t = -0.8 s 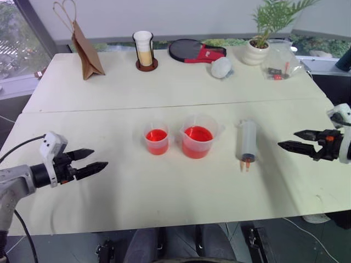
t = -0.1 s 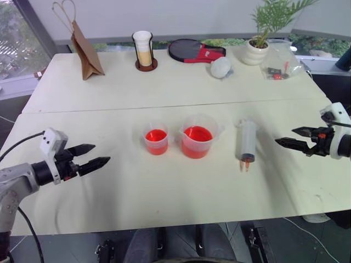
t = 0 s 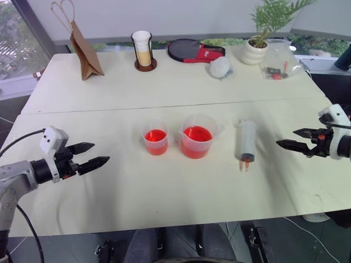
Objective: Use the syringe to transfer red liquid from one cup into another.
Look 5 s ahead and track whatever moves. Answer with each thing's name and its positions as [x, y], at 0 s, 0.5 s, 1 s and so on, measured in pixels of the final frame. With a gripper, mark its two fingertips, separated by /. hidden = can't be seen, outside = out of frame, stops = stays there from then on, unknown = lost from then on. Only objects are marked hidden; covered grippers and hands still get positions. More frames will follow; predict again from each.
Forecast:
clear plastic syringe: [248, 142] [248, 142] [250, 142] [252, 142] [222, 67] [212, 87] [202, 102] [198, 108] [199, 108] [201, 101] [202, 99]
left gripper: [110, 157]/[95, 144] [121, 124]/[108, 105] [140, 122]/[128, 99] [158, 120]/[148, 93] [149, 105]/[140, 81] [150, 102]/[143, 78] [191, 79]/[185, 49] [201, 83]/[196, 52] [208, 80]/[207, 69] [210, 71]/[210, 66] [210, 67]/[210, 62]
right gripper: [276, 142]/[293, 132] [260, 112]/[265, 110] [250, 125]/[257, 117] [241, 138]/[248, 124] [211, 70]/[226, 60] [200, 88]/[217, 78] [191, 105]/[207, 96] [187, 109]/[203, 101] [189, 109]/[204, 100] [191, 104]/[206, 95] [190, 105]/[206, 96]

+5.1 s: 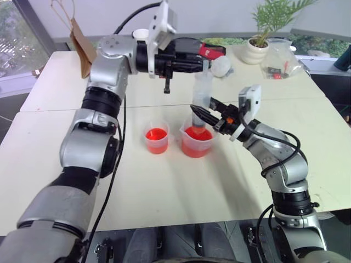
clear plastic syringe: [202, 99] [199, 74] [180, 59] [157, 82] [156, 88] [157, 91] [154, 94] [151, 91] [148, 88] [209, 44] [259, 112]
left gripper: [210, 66]/[210, 61] [166, 82]/[162, 73] [128, 95]/[120, 82] [128, 46]/[118, 31] [149, 49]/[142, 32] [154, 56]/[151, 46] [148, 64]/[146, 56] [139, 70]/[135, 61] [129, 76]/[124, 65] [138, 108]/[133, 93] [167, 136]/[165, 117]
right gripper: [190, 105]/[206, 96] [186, 75]/[204, 66] [167, 60]/[186, 52] [146, 91]/[163, 80] [145, 97]/[161, 87] [146, 100]/[162, 90] [144, 101]/[159, 90] [140, 96]/[157, 85] [137, 91]/[154, 79] [198, 37]/[215, 32] [248, 104]/[260, 100]

